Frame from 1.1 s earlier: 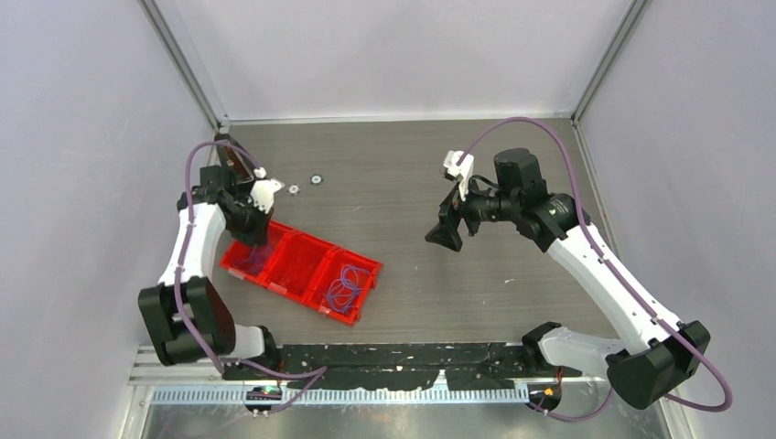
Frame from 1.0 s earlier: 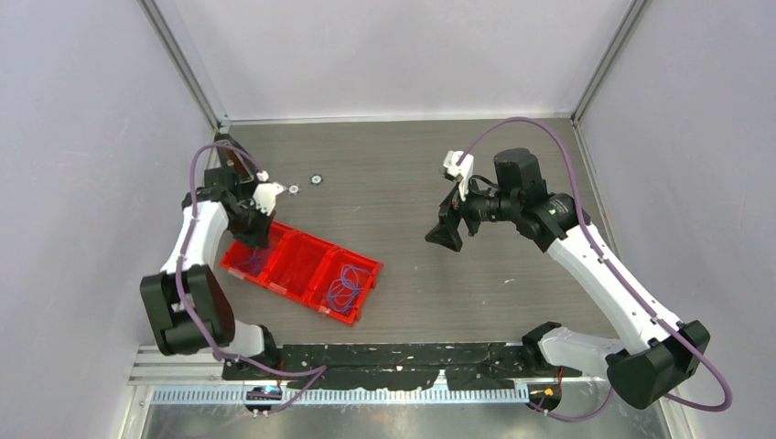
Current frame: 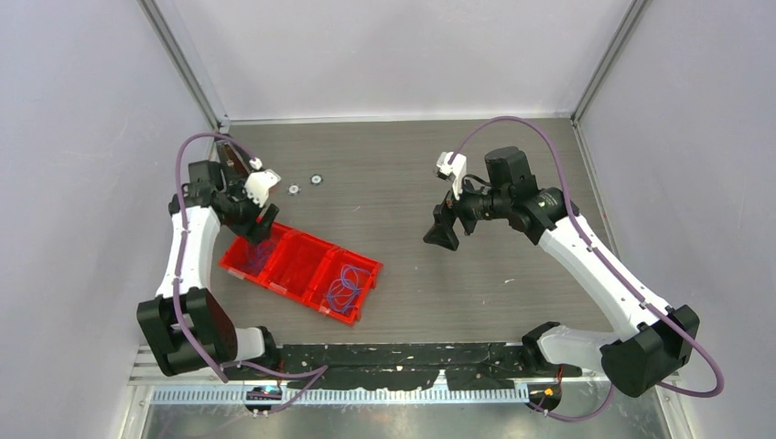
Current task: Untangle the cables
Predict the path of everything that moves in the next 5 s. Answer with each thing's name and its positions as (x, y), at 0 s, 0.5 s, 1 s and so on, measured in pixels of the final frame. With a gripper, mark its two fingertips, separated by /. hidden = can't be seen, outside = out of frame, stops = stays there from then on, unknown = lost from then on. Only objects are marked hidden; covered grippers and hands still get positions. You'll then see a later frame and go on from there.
robot's left gripper: (252, 220)/(270, 235) (271, 234)/(282, 247) (267, 241)/(277, 250) (270, 250)/(276, 255) (273, 253)/(274, 253) (290, 254)/(290, 254) (306, 278)/(306, 279) (298, 261)/(308, 276) (284, 229)/(306, 256) (282, 238)/(296, 250) (289, 239)/(299, 246)

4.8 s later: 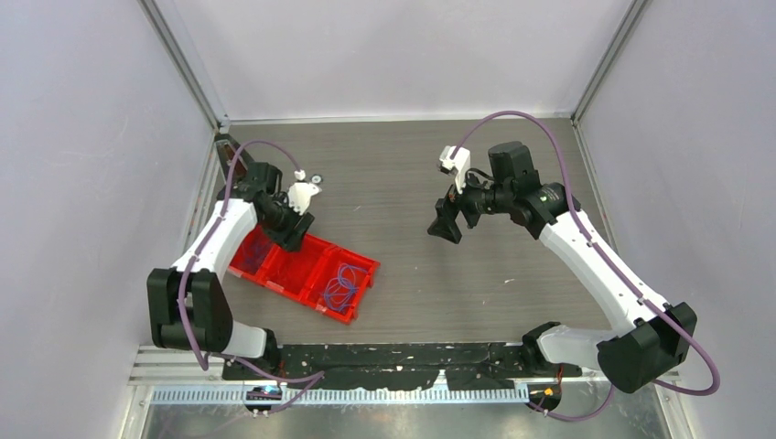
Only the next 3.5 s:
robot's left gripper: (287, 238)/(300, 249) (291, 235)/(301, 243) (295, 236)/(302, 242) (302, 248)/(302, 248) (302, 278)/(302, 279) (301, 269)/(305, 278) (289, 241)/(305, 268) (275, 180)/(304, 205)
robot's right gripper: (429, 230)/(445, 201) (430, 229)/(445, 201) (429, 230)/(445, 202) (430, 229)/(445, 201) (430, 229)/(446, 201) (430, 229)/(446, 201) (430, 229)/(446, 201) (443, 208)/(465, 186)

